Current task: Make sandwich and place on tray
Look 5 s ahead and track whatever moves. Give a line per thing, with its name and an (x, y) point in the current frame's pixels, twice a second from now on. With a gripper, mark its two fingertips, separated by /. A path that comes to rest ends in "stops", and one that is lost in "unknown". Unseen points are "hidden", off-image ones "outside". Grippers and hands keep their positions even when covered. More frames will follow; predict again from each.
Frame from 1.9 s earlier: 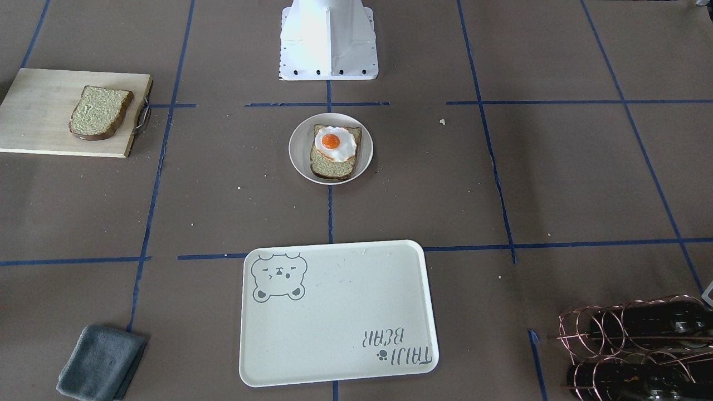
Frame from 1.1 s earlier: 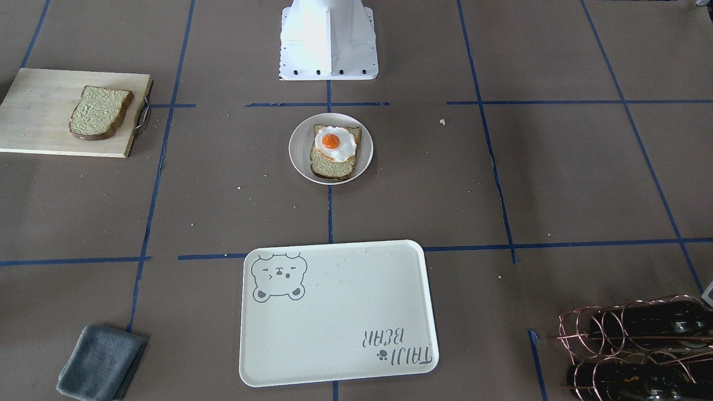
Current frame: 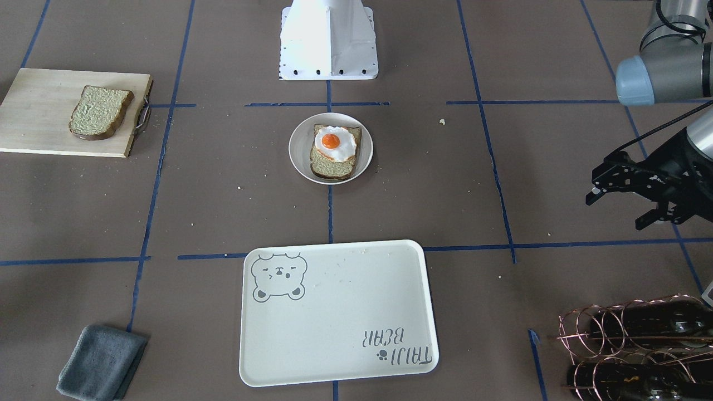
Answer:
plain bread slice: (100, 113) (100, 113) (100, 113) (100, 113) (100, 113) (100, 113) (99, 113) (97, 113) (105, 114) (118, 118) (168, 124)
robot's left gripper: (637, 225)/(591, 202) (584, 211)/(543, 192) (566, 205)/(526, 188) stops
robot's right gripper: outside (34, 148)/outside (70, 119)/(35, 120) (75, 103)/(40, 105) (93, 105)/(62, 107) (95, 104)/(70, 106) (93, 105)/(68, 106) (87, 107)/(78, 107) (89, 107)/(83, 107) (90, 105)/(88, 106) (144, 116)/(143, 117)

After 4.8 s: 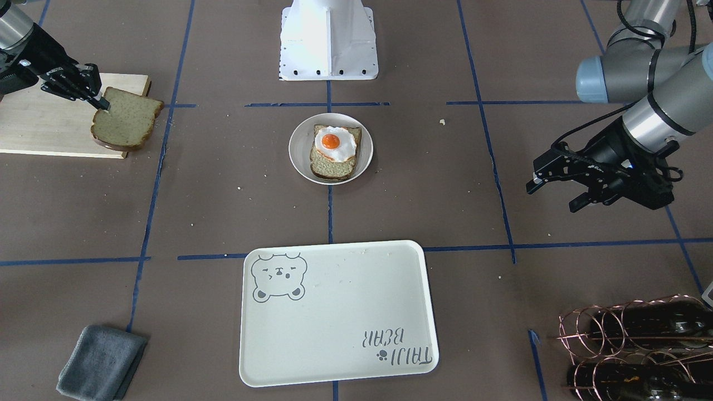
plain bread slice: (126, 119) (218, 130) (302, 141) (318, 143) (334, 145) stops
robot's left gripper: (568, 208)/(529, 191) (569, 208)/(529, 191) (569, 208)/(529, 191) (569, 208)/(529, 191) (567, 208)/(527, 191) (523, 200)/(484, 184) (436, 172)/(402, 163) (392, 157)/(371, 153) (378, 151)/(362, 148) (372, 150)/(363, 149) (365, 148)/(364, 148)
robot's right gripper: (107, 109)/(105, 109) (196, 126)/(194, 127) (291, 132)/(289, 133) (316, 131)/(314, 132) (317, 134)/(309, 136) (298, 151)/(264, 157) (231, 172)/(190, 176) (163, 175)/(119, 181) (131, 181)/(85, 186) (127, 182)/(81, 187) (119, 182)/(72, 187)

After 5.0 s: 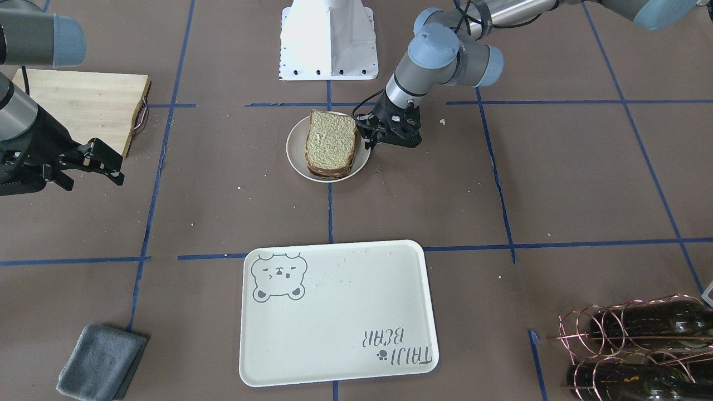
plain bread slice: (331, 141) (332, 187) (333, 232) (335, 272) (339, 298) (343, 313) (344, 319) stops
round white plate: (328, 147) (328, 189) (329, 231) (331, 269) (336, 294) (338, 308) (339, 314) stops
bread slice with egg topping: (331, 150) (331, 191) (332, 232) (333, 268) (337, 291) (339, 304) stops
robot's left gripper: (365, 148)/(363, 147) (364, 154)/(363, 154) (366, 201)/(365, 201) (369, 242)/(368, 243) (370, 264)/(369, 265) (371, 273)/(371, 274) (380, 277)/(372, 284) (430, 250)/(401, 261) (503, 220)/(460, 222) (553, 201)/(504, 197) (543, 207)/(494, 200)
robot's right gripper: (117, 182)/(71, 187) (69, 183)/(20, 190) outside outside outside outside outside outside outside stops

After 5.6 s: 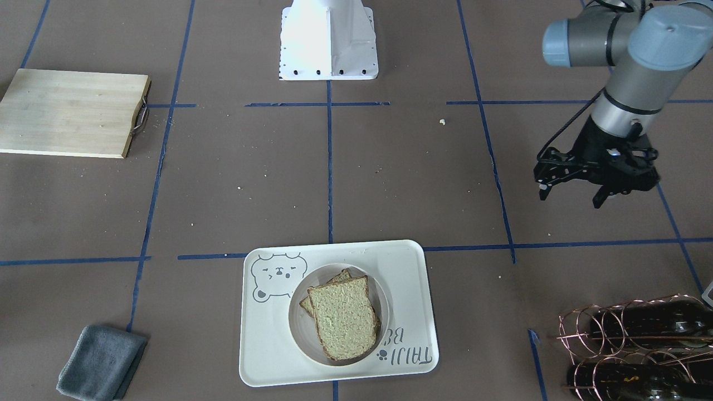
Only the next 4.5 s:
robot's left gripper: (593, 205)/(544, 198) (711, 183)/(658, 172) outside outside outside stops

